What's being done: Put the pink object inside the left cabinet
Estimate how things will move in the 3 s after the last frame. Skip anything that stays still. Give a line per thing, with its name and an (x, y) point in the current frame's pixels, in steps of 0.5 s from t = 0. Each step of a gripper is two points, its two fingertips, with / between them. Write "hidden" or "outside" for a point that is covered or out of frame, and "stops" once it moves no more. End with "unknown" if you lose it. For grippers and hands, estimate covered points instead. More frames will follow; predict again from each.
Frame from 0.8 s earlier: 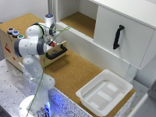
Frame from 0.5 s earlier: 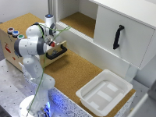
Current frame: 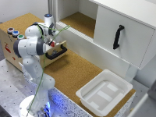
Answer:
pink block: (52, 44) (53, 44) (53, 45) (53, 42) (56, 35) (63, 27) (68, 23)
gripper: (53, 44)/(54, 38) (53, 46)/(53, 40) (55, 45)/(55, 40) (55, 42)/(55, 40) (57, 36)/(57, 33) (64, 26)/(64, 24) (71, 21)/(70, 19)

